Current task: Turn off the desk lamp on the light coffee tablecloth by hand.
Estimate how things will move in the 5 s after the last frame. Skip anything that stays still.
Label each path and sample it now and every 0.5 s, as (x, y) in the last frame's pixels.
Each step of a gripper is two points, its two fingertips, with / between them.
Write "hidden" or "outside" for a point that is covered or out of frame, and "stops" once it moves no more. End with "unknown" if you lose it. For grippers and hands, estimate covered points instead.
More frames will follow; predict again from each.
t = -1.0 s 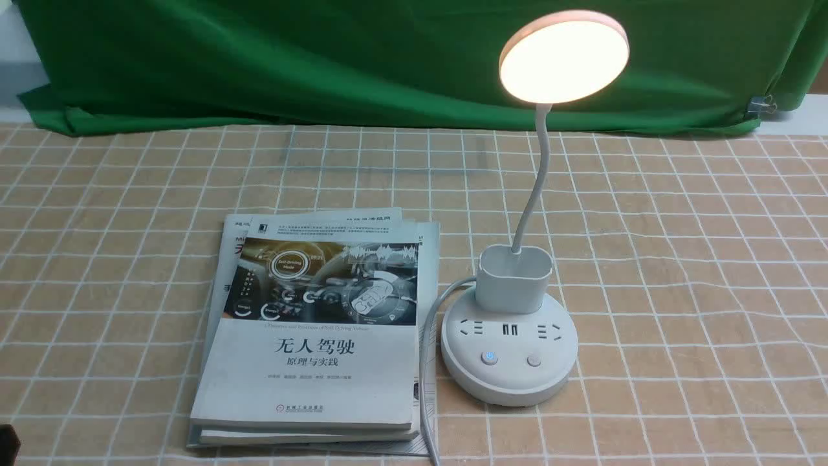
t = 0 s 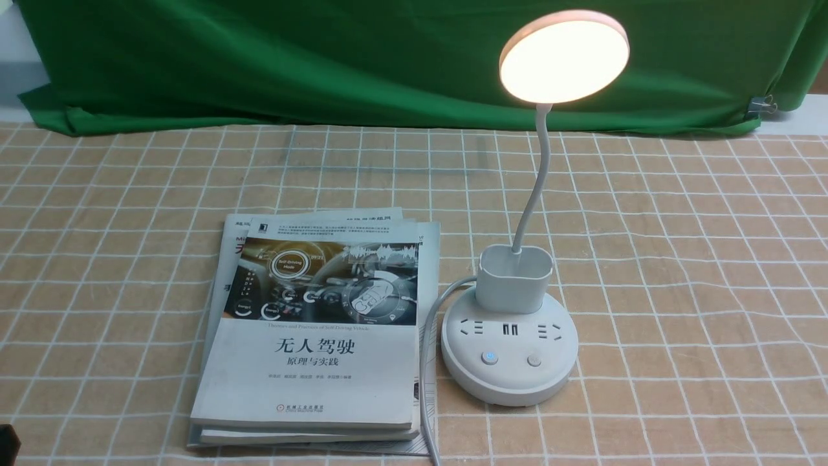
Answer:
black robot gripper: outside outside outside (537, 356)/(530, 342) (514, 349)/(507, 335) (498, 346)/(490, 332) (496, 348)/(488, 335) (494, 349)/(486, 338) (502, 333)/(493, 317) (490, 355)/(483, 342) (564, 348)/(556, 332)

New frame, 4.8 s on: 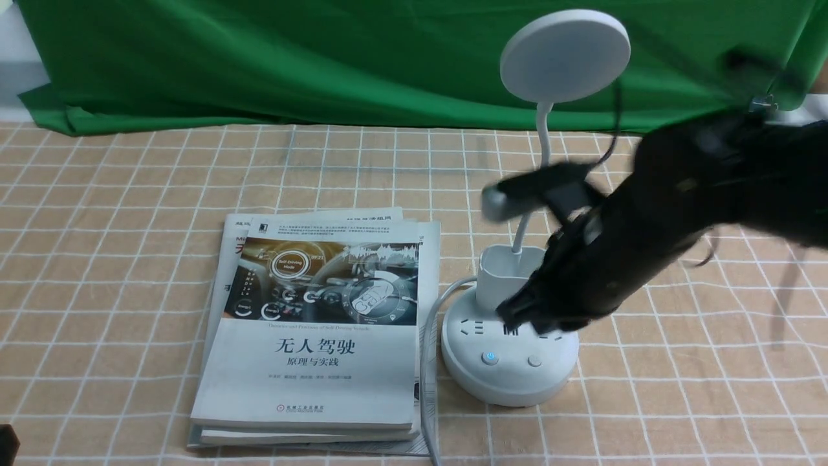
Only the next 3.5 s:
black robot gripper: (506, 325)/(498, 311) (651, 383)/(643, 364) outside outside outside outside outside outside

